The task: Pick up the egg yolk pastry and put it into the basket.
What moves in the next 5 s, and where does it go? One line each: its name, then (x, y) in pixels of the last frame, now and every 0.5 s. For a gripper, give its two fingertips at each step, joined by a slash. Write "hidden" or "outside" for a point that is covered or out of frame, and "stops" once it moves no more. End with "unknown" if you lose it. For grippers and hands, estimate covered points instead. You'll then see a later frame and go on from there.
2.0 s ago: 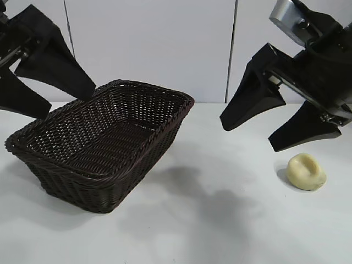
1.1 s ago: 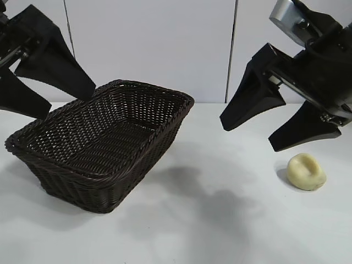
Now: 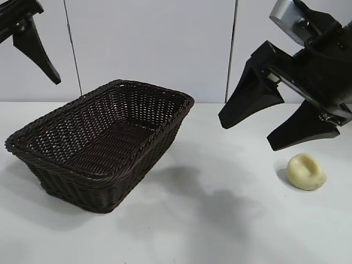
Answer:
dark brown wicker basket: (101, 144) (101, 144) (101, 144) (101, 144) (101, 144) (118, 149) (117, 128) (123, 124) (135, 150) (135, 156) (133, 160)
left gripper: (58, 82)/(0, 116) (62, 116)/(5, 157) (70, 138)/(17, 179) (77, 152)/(30, 195) (75, 163)/(44, 192) (62, 174)/(53, 185) (51, 147)/(45, 157) (47, 127)/(37, 131) (63, 143)/(52, 146) (64, 149)/(52, 151) (62, 153)/(51, 155)

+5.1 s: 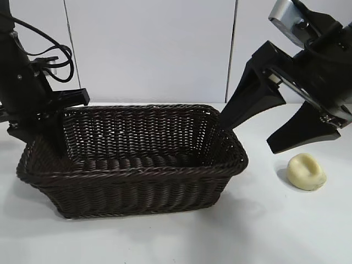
left gripper: (62, 154)/(51, 156) (83, 144)/(32, 150) (78, 139)/(22, 147) outside outside outside outside outside outside outside outside
right gripper: (222, 125)/(271, 148) (222, 125)/(271, 148) (222, 125)/(271, 148) (222, 125)/(271, 148) (222, 125)/(271, 148) (222, 125)/(271, 148) (222, 125)/(271, 148) (221, 112)/(270, 135) (234, 86)/(284, 106) (270, 86)/(323, 98) (288, 112)/(340, 126)

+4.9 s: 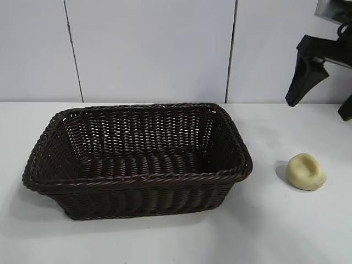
pale yellow egg yolk pastry: (306, 172) (306, 172) (306, 172) (305, 174) (296, 106) (237, 73) (154, 107) (155, 141) (156, 162) stops
right gripper: (290, 104)/(343, 118) (282, 139)/(333, 150) (287, 158)/(323, 165) (305, 165)/(317, 164) (298, 94)/(310, 93) (239, 59)/(253, 57) (154, 94)/(166, 93) (144, 125)/(171, 126) (131, 135)/(181, 141) (138, 89)/(191, 96) (237, 93)/(289, 86)

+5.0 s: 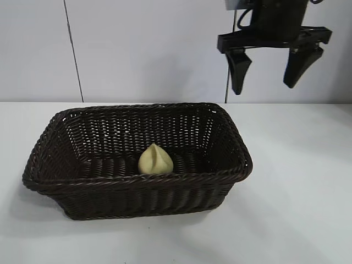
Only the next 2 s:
right gripper: (237, 93)/(289, 86) (328, 89)/(351, 86) (343, 110)/(351, 112) outside outside

